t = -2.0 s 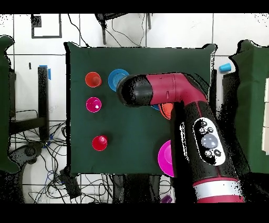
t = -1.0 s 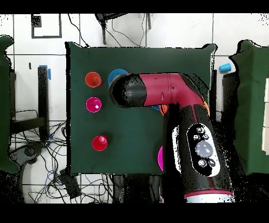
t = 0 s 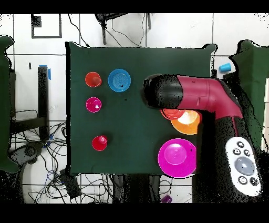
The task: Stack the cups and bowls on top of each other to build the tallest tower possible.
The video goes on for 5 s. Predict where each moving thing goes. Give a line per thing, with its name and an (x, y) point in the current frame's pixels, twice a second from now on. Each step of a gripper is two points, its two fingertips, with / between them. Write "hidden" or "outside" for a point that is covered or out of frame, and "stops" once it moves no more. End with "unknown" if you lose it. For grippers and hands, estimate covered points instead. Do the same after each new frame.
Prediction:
red bowl: (177, 103) (177, 103) (177, 103) (177, 103) (177, 103) (177, 103) (177, 103) (177, 103) (177, 103) (176, 104) (177, 95)
gripper: (156, 82)/(166, 81) (164, 84)/(174, 83) (161, 83)/(172, 81) (160, 83)/(170, 82) (158, 86)/(168, 84) (157, 87)/(167, 85) (158, 86)/(167, 85) (161, 86)/(171, 85) (158, 85)/(168, 84) (155, 88)/(164, 87) (153, 86)/(161, 85)

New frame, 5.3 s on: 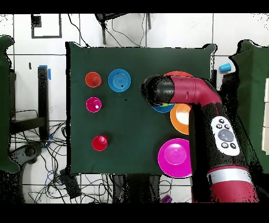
red bowl: (178, 88) (176, 84) (170, 85) (168, 84) (168, 87) (171, 82) (174, 76) stops
gripper: (150, 88)/(158, 86) (147, 90)/(156, 88) (145, 92)/(153, 90) (147, 93)/(155, 91) (152, 92)/(161, 90) (159, 90)/(168, 88) (161, 88)/(171, 86) (165, 86)/(174, 85) (161, 89)/(170, 88) (147, 90)/(155, 89) (141, 94)/(149, 93)

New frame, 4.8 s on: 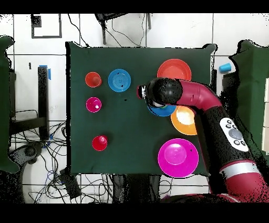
green cup: (163, 101) hidden hidden hidden hidden hidden hidden (167, 105) (169, 99) (166, 98) (166, 98)
gripper: (142, 90)/(151, 90) (141, 99)/(149, 97) (145, 101)/(153, 99) (147, 101)/(155, 98) (148, 98)/(156, 96) (151, 94)/(159, 92) (151, 93)/(159, 90) (152, 93)/(160, 90) (151, 92)/(159, 90) (150, 93)/(157, 90) (149, 93)/(157, 90)

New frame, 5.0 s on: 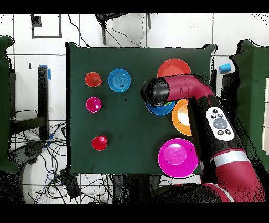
gripper: (149, 93)/(157, 90) (148, 93)/(156, 90) (148, 92)/(155, 89) (149, 93)/(157, 89) (152, 94)/(159, 90) (153, 93)/(161, 89) (157, 91)/(165, 87) (159, 89)/(166, 85) (159, 91)/(166, 86) (162, 92)/(169, 88) (165, 90)/(172, 86)

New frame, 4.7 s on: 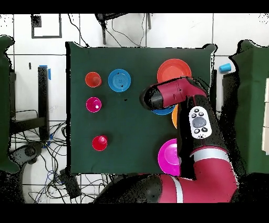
gripper: (164, 92)/(171, 88) (166, 87)/(174, 83) (169, 82)/(177, 78) (165, 82)/(174, 79) (160, 85)/(168, 82) (153, 86)/(161, 83) (147, 89)/(156, 86) (143, 92)/(152, 89) (143, 92)/(151, 90) (140, 93)/(149, 90) (138, 97)/(146, 95)

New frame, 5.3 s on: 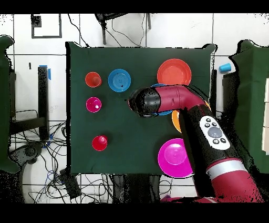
gripper: (137, 103)/(144, 100) (136, 112)/(144, 108) (137, 112)/(144, 109) (139, 110)/(146, 107) (143, 108)/(151, 105) (146, 107)/(154, 103) (147, 107)/(155, 103) (158, 105)/(167, 102) (169, 93)/(178, 91) (173, 76)/(182, 75) (175, 68)/(184, 67)

